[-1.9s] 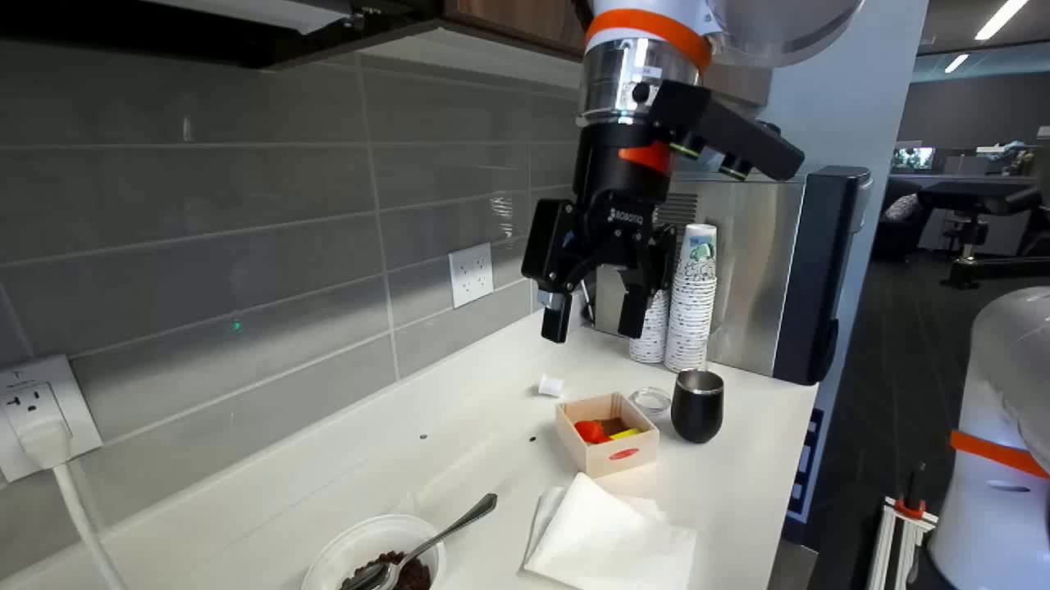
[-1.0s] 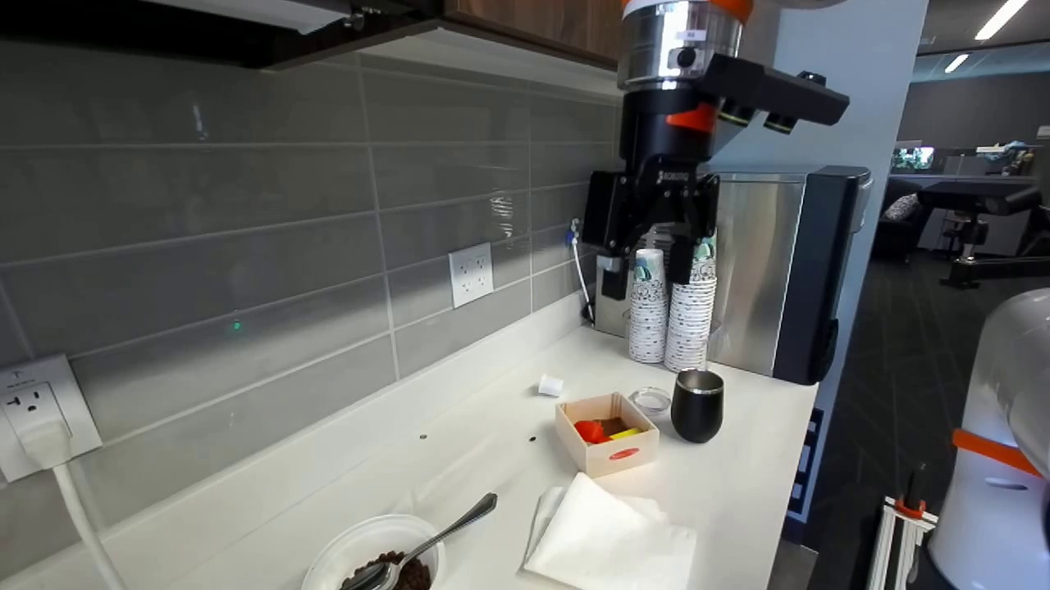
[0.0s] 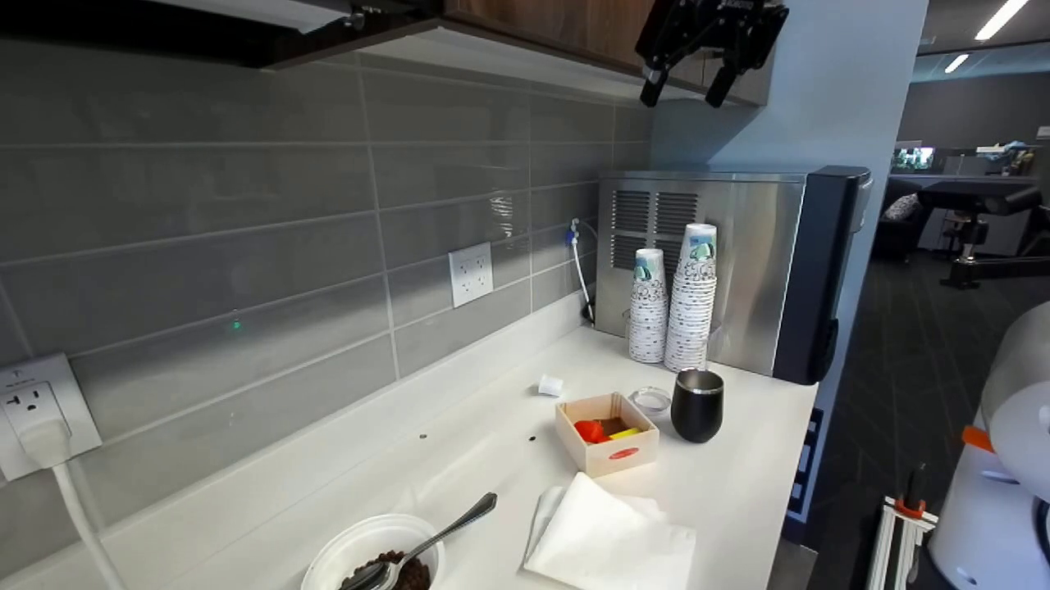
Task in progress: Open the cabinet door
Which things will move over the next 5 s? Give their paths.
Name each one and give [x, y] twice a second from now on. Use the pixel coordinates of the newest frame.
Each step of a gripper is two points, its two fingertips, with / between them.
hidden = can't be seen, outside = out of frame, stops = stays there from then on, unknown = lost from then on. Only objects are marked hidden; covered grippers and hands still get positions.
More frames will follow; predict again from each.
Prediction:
brown wooden cabinet door: [604, 29] [604, 29] [604, 29] [604, 29] [604, 29] [604, 29] [604, 29] [609, 29] [623, 29] [647, 27] [673, 25]
gripper: [710, 104]/[650, 106] [735, 37]/[682, 40] outside outside outside outside outside outside outside outside outside

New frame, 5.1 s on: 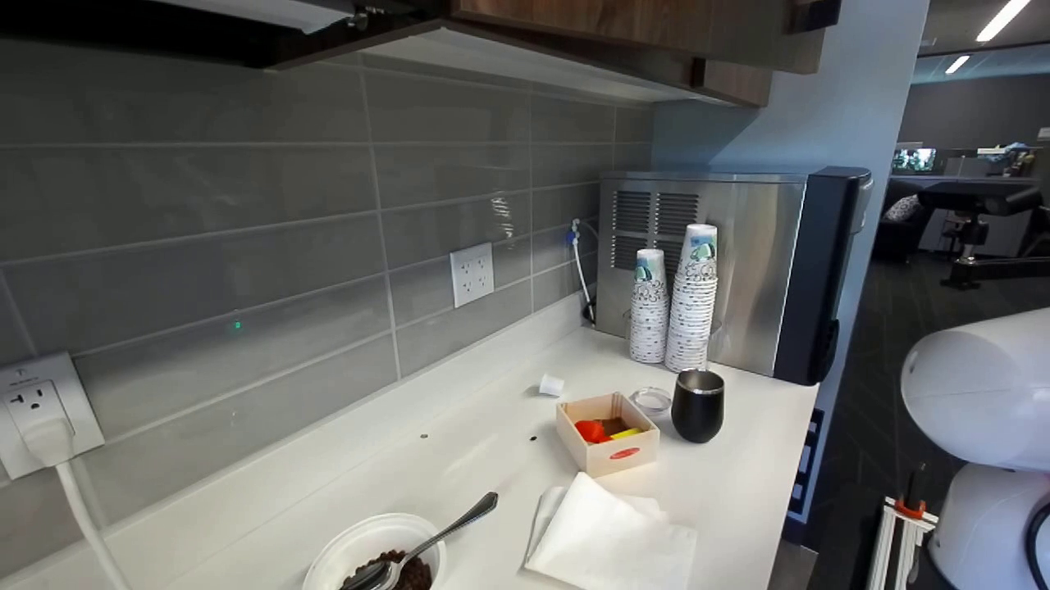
brown wooden cabinet door: [676, 25] [690, 23] [702, 23] [714, 22] [716, 23] [704, 24] [683, 25] [662, 26] [620, 29] [604, 29] [604, 29]
gripper: outside outside outside outside outside outside outside outside outside/[748, 7] [795, 20]/[747, 17] [823, 35]/[777, 34]

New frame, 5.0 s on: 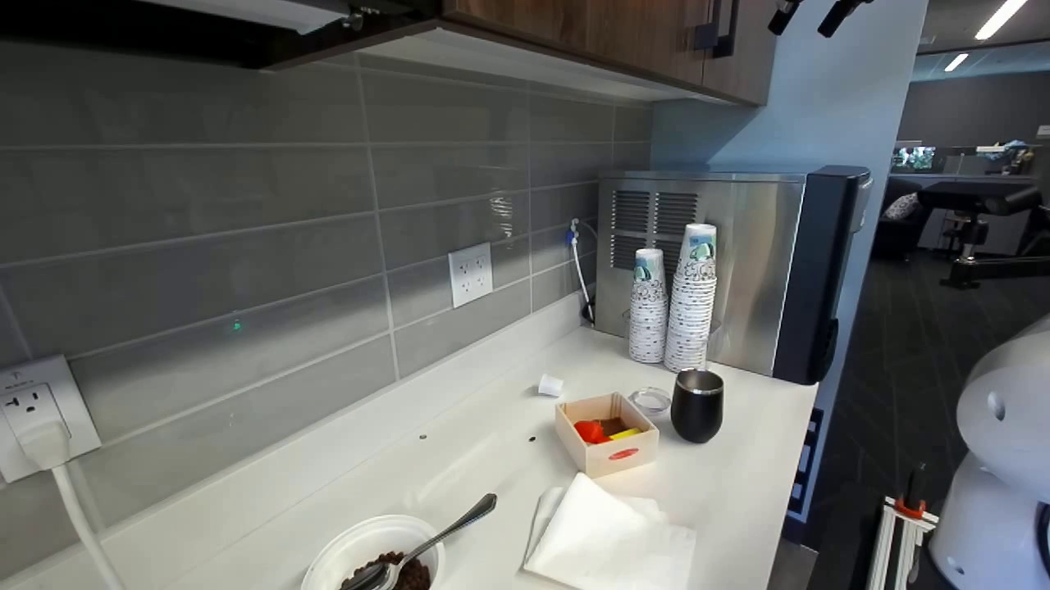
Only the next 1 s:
gripper: [823, 35]/[777, 34] [829, 75]/[796, 76] [838, 121]/[828, 119]

